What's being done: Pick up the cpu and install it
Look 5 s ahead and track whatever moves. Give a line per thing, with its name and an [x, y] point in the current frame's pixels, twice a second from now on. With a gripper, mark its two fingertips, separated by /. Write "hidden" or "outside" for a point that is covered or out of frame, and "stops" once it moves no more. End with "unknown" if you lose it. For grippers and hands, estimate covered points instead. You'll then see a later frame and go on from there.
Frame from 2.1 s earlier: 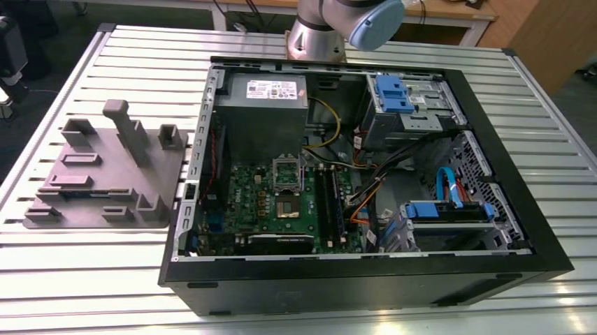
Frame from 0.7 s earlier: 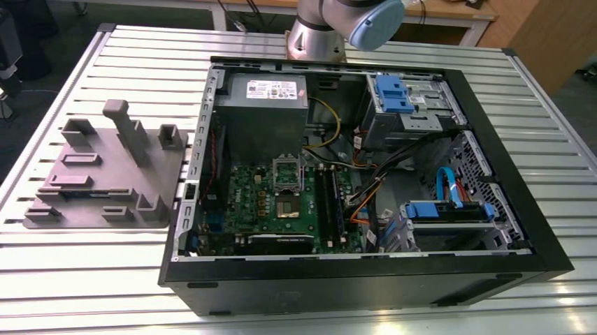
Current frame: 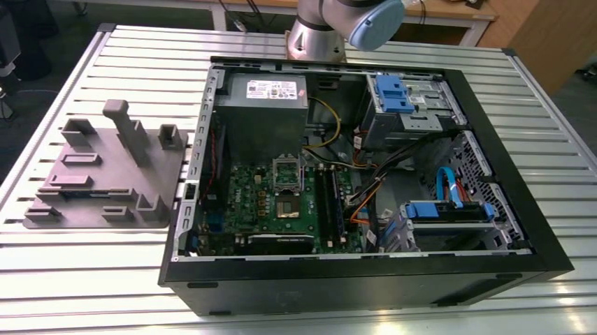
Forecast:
gripper: [19, 101]/outside [18, 100]/outside [16, 98]/outside [15, 96]/outside [11, 93]/outside [9, 89]/outside stops

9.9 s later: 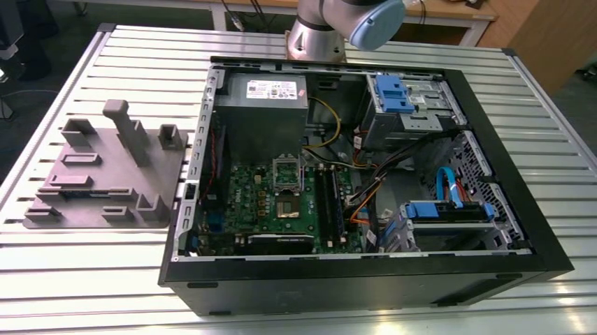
gripper: [21, 86]/outside [22, 86]/outside [23, 86]/outside [24, 86]/outside [25, 86]/outside [26, 86]/outside [27, 86]/outside [28, 86]/outside [29, 86]/outside [29, 86]/outside [35, 86]/[3, 85]

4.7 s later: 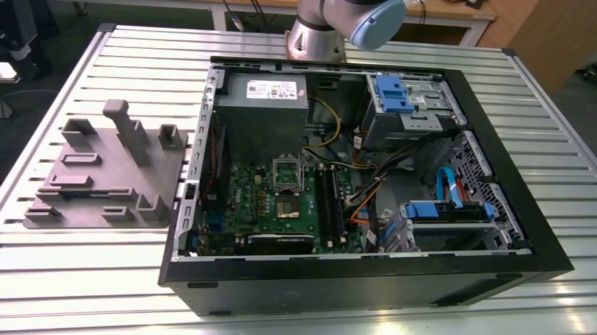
gripper: [30, 86]/outside [36, 86]/[3, 85] [44, 86]/[11, 86] [44, 86]/[11, 86] [45, 86]/[13, 86] [49, 86]/[17, 86] [50, 86]/[18, 86] [51, 86]/[19, 86] stops

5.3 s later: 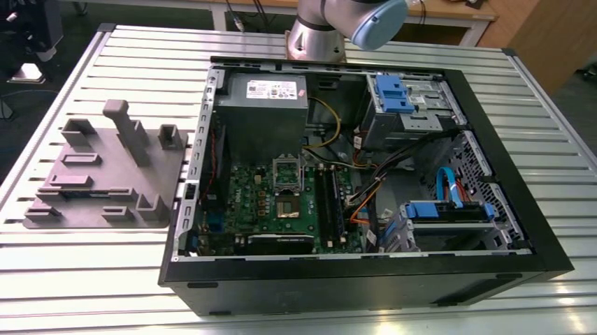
gripper: [56, 86]/[23, 86] [57, 86]/[24, 86] [57, 86]/[25, 86] [59, 86]/[26, 86] [61, 86]/[29, 86] [63, 86]/[31, 86] [63, 86]/[31, 86] [63, 86]/[31, 86] [67, 86]/[35, 86] [72, 86]/[40, 86] [75, 86]/[43, 86]

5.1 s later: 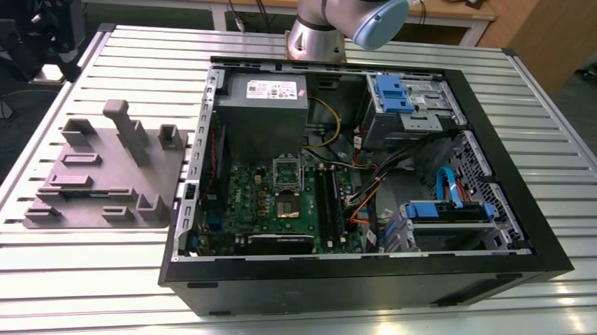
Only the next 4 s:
gripper: [75, 86]/[43, 86] [78, 86]/[46, 86] [81, 86]/[49, 86] [83, 86]/[51, 86] [85, 86]/[53, 86] [87, 86]/[55, 86] stops

